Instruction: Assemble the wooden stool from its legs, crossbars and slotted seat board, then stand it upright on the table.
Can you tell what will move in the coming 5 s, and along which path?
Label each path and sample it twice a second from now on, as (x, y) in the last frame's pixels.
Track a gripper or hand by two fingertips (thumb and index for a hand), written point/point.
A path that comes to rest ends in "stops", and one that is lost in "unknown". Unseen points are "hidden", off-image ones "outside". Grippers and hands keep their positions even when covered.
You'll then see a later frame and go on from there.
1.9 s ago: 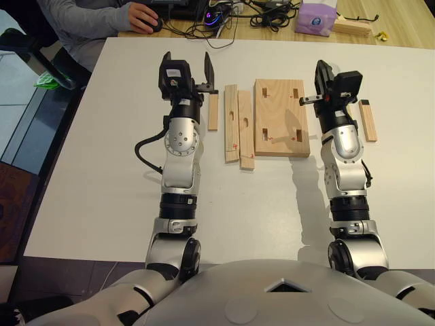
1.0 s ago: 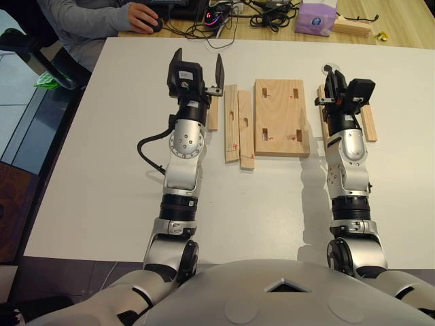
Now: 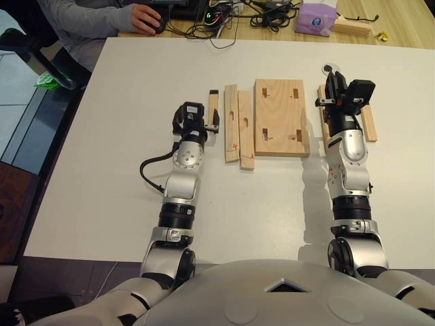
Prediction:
short wooden crossbar with black tip: (213, 111) (214, 111) (209, 112) (206, 112) (203, 112) (203, 112) (198, 112) (199, 92) (199, 73) (206, 57) (234, 55)
left gripper: (182, 105)/(215, 109) (182, 116)/(215, 120) (183, 115)/(216, 120) (186, 112)/(218, 117) (186, 113)/(218, 120) (191, 125)/(226, 126) (177, 126)/(210, 124) (180, 106)/(207, 106) (184, 87)/(204, 88) (191, 71)/(207, 74) (218, 68)/(232, 74)
right gripper: (330, 71)/(338, 71) (329, 74)/(337, 73) (330, 74)/(338, 73) (331, 74)/(338, 73) (330, 75)/(337, 75) (331, 75)/(338, 75) (331, 76)/(338, 76) (315, 70)/(326, 60) (300, 63)/(315, 44) (280, 58)/(296, 34) (243, 58)/(253, 49)
person's hand: (160, 18)/(159, 26) (158, 18)/(156, 27) (158, 18)/(157, 27) (161, 18)/(160, 26) (158, 18)/(156, 27) (134, 6)/(139, 14) (139, 4)/(144, 17) (147, 8)/(150, 20) (155, 13)/(155, 22) (162, 16)/(160, 24) (163, 15)/(162, 23)

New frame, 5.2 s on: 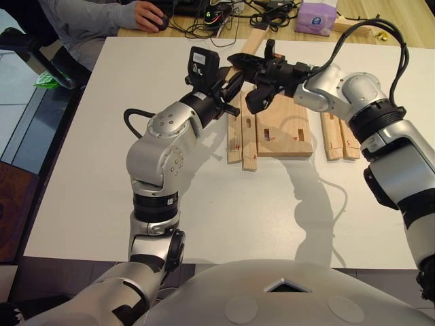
short wooden crossbar with black tip: (245, 54) (245, 49) (339, 22) (345, 55) (350, 87) (368, 91) (389, 89) (402, 93) (376, 102) (355, 96) (350, 95)
wooden leg marked 1: (330, 122) (330, 122) (330, 122) (330, 122) (330, 122) (330, 122) (330, 122) (330, 122) (330, 122) (324, 122) (320, 123)
wooden leg marked 3: (346, 121) (346, 121) (346, 121) (346, 121) (346, 121) (346, 121) (346, 121) (346, 121) (346, 121) (337, 119) (334, 118)
left gripper: (228, 67)/(243, 73) (228, 60)/(243, 66) (183, 31)/(209, 35) (186, 47)/(211, 50) (189, 62)/(213, 64) (190, 66)/(214, 68) stops
right gripper: (228, 58)/(235, 55) (228, 50)/(234, 50) (341, 0)/(332, 7) (345, 36)/(343, 40) (349, 71)/(355, 72) (370, 76)/(376, 78) (394, 73)/(400, 76) (409, 79)/(414, 83) (384, 88)/(389, 92) (356, 83)/(363, 83) (350, 81)/(357, 81)

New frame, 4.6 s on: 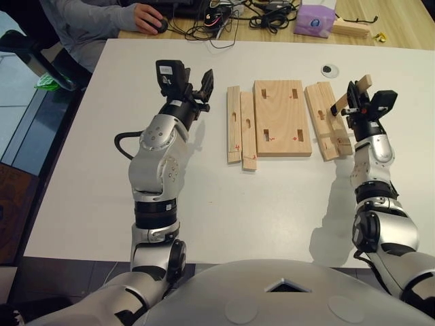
short wooden crossbar with black tip: (351, 95) (350, 94) (349, 94) (350, 90) (356, 93) (360, 94) (362, 97) (361, 101) (341, 106) (321, 111) (316, 112)
left gripper: (189, 67)/(212, 69) (189, 67)/(212, 69) (190, 67)/(213, 69) (190, 67)/(213, 69) (187, 68)/(210, 70) (185, 72)/(208, 73) (186, 77)/(208, 78) (185, 82)/(208, 83) (183, 84)/(206, 85) (182, 86)/(204, 87) (180, 88)/(202, 89)
right gripper: (351, 81)/(358, 81) (350, 81)/(357, 81) (349, 80)/(355, 81) (350, 77)/(357, 79) (346, 94)/(360, 94) (370, 67)/(395, 68) (389, 45)/(417, 46) (386, 57)/(412, 55) (361, 86)/(387, 84) (337, 115)/(362, 114) (332, 132)/(349, 131)

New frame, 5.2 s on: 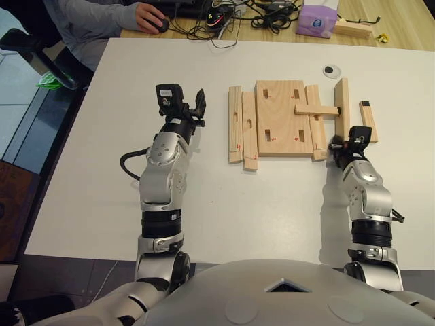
short wooden crossbar with black tip: (318, 111) (327, 88) (305, 50) (275, 77) (274, 81) (264, 18) (236, 81) (256, 84) (270, 89) (276, 87) (276, 82)
slotted wooden seat board: (283, 118) (283, 118) (283, 118) (283, 118) (283, 118) (283, 118) (283, 118) (283, 118) (283, 118) (281, 118) (273, 116)
wooden leg marked 3: (342, 115) (353, 94) (325, 52) (282, 58) (278, 62) (243, 33) (198, 85) (216, 90) (230, 95) (238, 90) (240, 81)
left gripper: (179, 88)/(202, 88) (165, 68)/(189, 68) (208, 11)/(226, 13) (235, 0)/(249, 0) (238, 0)/(252, 0) (183, 0)/(200, 0) (167, 60)/(184, 54) (186, 63)/(203, 57) (203, 65)/(219, 61) (216, 54)/(232, 51) (225, 38)/(241, 37)
right gripper: (336, 135)/(349, 134) (343, 118)/(358, 123) (322, 84)/(334, 86) (292, 101)/(304, 102) (288, 105)/(300, 106) (298, 122)/(307, 112) (333, 118)/(358, 117) (322, 122)/(347, 120) (312, 124)/(338, 121) (308, 130)/(334, 126) (302, 135)/(329, 130)

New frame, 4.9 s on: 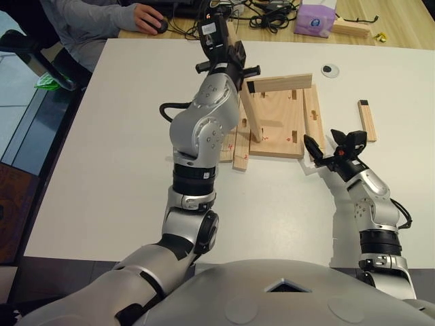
short wooden crossbar with black tip: (279, 84) (267, 78) (264, 86) (261, 91) (256, 91) (251, 90) (249, 91) stops
wooden leg marked 4: (230, 124) hidden hidden hidden hidden hidden hidden (200, 117) stops
wooden leg marked 2: (243, 131) hidden hidden (218, 123) (218, 124) (216, 124) stops
slotted wooden seat board: (277, 118) (258, 105) (256, 105) (255, 106) (253, 107) (251, 106) stops
wooden leg marked 3: (243, 85) (232, 67) (227, 71) (223, 75) (220, 78) (214, 79) (210, 80) (207, 81) (210, 82) stops
left gripper: (225, 42)/(241, 41) (223, 24)/(241, 23) (217, 34)/(234, 33) (212, 43)/(229, 42) (207, 48)/(223, 46) (197, 50)/(215, 49) (193, 58)/(212, 55) (180, 53)/(207, 52) (149, 94)/(180, 94) (133, 123)/(167, 126) (171, 123)/(200, 132)
right gripper: (304, 134)/(331, 129) (296, 139)/(323, 133) (294, 140)/(319, 132) (293, 140)/(317, 131) (293, 140)/(318, 131) (294, 141)/(318, 131) (294, 139)/(319, 130) (293, 139)/(318, 131) (301, 141)/(327, 135) (308, 143)/(335, 139) (307, 143)/(334, 138)

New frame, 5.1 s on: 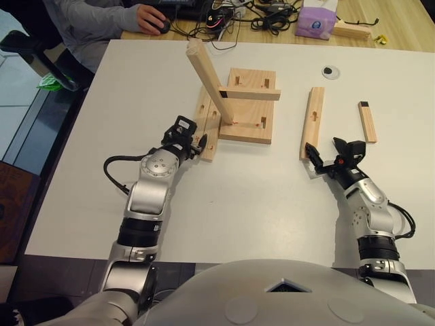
wooden leg marked 4: (201, 117) (197, 116) (199, 115) (200, 114) (158, 105) hidden (221, 0) (227, 1) hidden hidden (347, 1)
left gripper: (178, 124)/(206, 134) (178, 125)/(204, 138) (181, 125)/(202, 135) (183, 126)/(200, 131) (150, 125)/(166, 125) (156, 47)/(181, 47) (221, 0)/(251, 0) (202, 0)/(255, 0) (208, 0)/(266, 0) outside (59, 15)/(126, 23)
right gripper: (306, 143)/(334, 138) (303, 143)/(330, 139) (303, 142)/(331, 138) (304, 141)/(332, 137) (330, 120)/(360, 120) outside outside outside outside outside outside

